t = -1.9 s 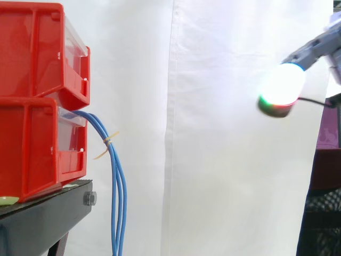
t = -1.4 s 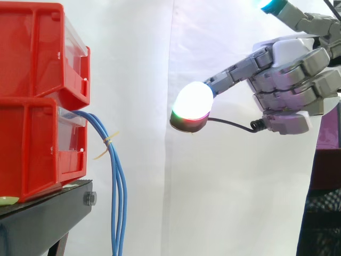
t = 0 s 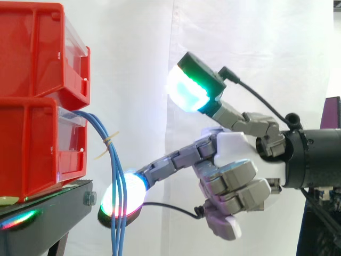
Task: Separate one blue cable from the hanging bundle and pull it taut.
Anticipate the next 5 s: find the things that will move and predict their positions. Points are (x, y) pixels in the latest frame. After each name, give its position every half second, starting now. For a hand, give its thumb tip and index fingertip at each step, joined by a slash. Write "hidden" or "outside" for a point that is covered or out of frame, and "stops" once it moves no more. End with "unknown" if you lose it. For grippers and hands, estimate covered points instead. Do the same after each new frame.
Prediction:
blue cable: (114, 171) (114, 171) (115, 171) (122, 167) (133, 163) (143, 159) (150, 156) (153, 154) (185, 140) (205, 117) (210, 108)
blue cable: (121, 171) (122, 170) (124, 168) (136, 162) (148, 157) (156, 152) (162, 149) (160, 146) (176, 129) (203, 112) (206, 103)
blue cable: (118, 172) (120, 171) (123, 170) (130, 164) (140, 160) (149, 156) (156, 153) (157, 151) (182, 135) (206, 114) (210, 105)
yellow rubber band: (108, 143) (107, 139) (106, 133) (105, 120) (106, 109) (112, 105) (119, 105) (125, 109) (151, 118) (165, 99) (164, 90)
five-fingered robot hand: (177, 90)/(113, 197) (165, 80)/(103, 186) (157, 64)/(99, 172) (152, 41)/(100, 149) (151, 37)/(104, 137) (148, 68)/(112, 131) (144, 110)/(120, 130) (155, 119)/(129, 137) (207, 139)/(177, 157) (231, 115)/(199, 131) (233, 106)/(202, 122)

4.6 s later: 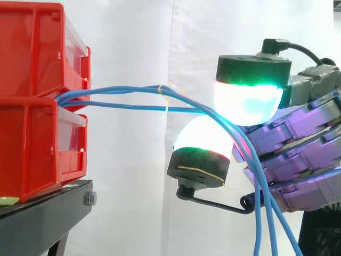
blue cable: (207, 114) (211, 107) (209, 99) (207, 95) (211, 100) (214, 106) (214, 106) (216, 102) (215, 101) (214, 102) (213, 103)
blue cable: (205, 109) (207, 101) (209, 95) (212, 90) (213, 97) (215, 103) (215, 102) (215, 99) (215, 96) (218, 98) (220, 101)
blue cable: (209, 111) (210, 103) (141, 140) (86, 170) (84, 170) stops
yellow rubber band: (166, 96) (164, 89) (115, 156) (77, 208) (78, 205) (80, 202) stops
five-fingered robot hand: (233, 112)/(201, 128) (233, 104)/(202, 120) (236, 99)/(207, 112) (239, 96)/(212, 107) (244, 103)/(215, 115) (249, 109)/(218, 124) (269, 85)/(223, 125) (229, 93)/(221, 121) (257, 101)/(221, 117) (259, 103)/(223, 120) (262, 104)/(225, 123)

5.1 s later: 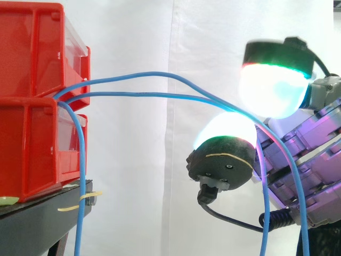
blue cable: (213, 103) (207, 100) (200, 97) (205, 98) (180, 120) (179, 124) (179, 127) (173, 130) (169, 137) (172, 137) (177, 122)
blue cable: (221, 101) (213, 101) (206, 100) (123, 163) (115, 162) (118, 162) stops
blue cable: (83, 171) (83, 171) (83, 171) (95, 173) stops
yellow rubber band: (80, 201) (81, 201) (82, 201) (91, 212) stops
five-fingered robot hand: (262, 104)/(226, 124) (251, 109)/(220, 125) (240, 113)/(213, 126) (264, 93)/(221, 123) (198, 90)/(217, 126) (205, 105)/(211, 133) (212, 120)/(204, 140) (207, 146)/(189, 162) (201, 171)/(180, 184) (200, 176)/(183, 188) (204, 161)/(185, 171)

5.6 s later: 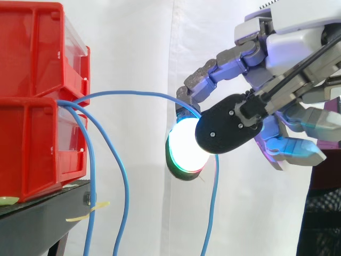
blue cable: (182, 103) (192, 110) (202, 116) (208, 123) (212, 124) (213, 118) (216, 99) (214, 95) (214, 98) (216, 99) (218, 103)
five-fingered robot hand: (209, 143)/(186, 150) (227, 146)/(201, 158) (244, 149)/(216, 166) (231, 107)/(223, 170) (238, 134)/(228, 169) (240, 136)/(228, 160) (237, 108)/(224, 133) (232, 95)/(224, 130) (215, 75)/(227, 132) (219, 98)/(229, 131) (222, 98)/(229, 130)

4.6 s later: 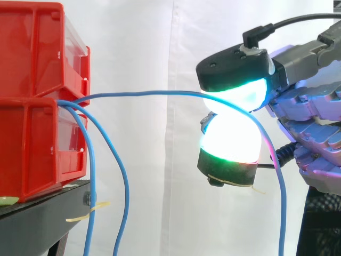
blue cable: (216, 99) (218, 103) (219, 107) (221, 111) (220, 108) (219, 103) (221, 107) (221, 112) (221, 115) (221, 119) (211, 143)
five-fingered robot hand: (220, 102)/(229, 131) (223, 97)/(229, 130) (225, 100)/(230, 131) (230, 103)/(231, 133) (230, 94)/(231, 134) (230, 84)/(231, 134) (239, 99)/(232, 135) (242, 109)/(233, 137) (243, 113)/(234, 140) (243, 118)/(234, 142) (255, 157)/(243, 180)

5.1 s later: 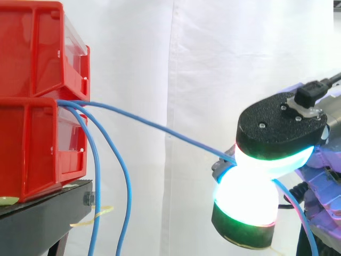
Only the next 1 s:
blue cable: (209, 149) (210, 142) (210, 151)
five-fingered robot hand: (258, 166)/(245, 189) (255, 159)/(241, 182) (261, 167)/(247, 190)

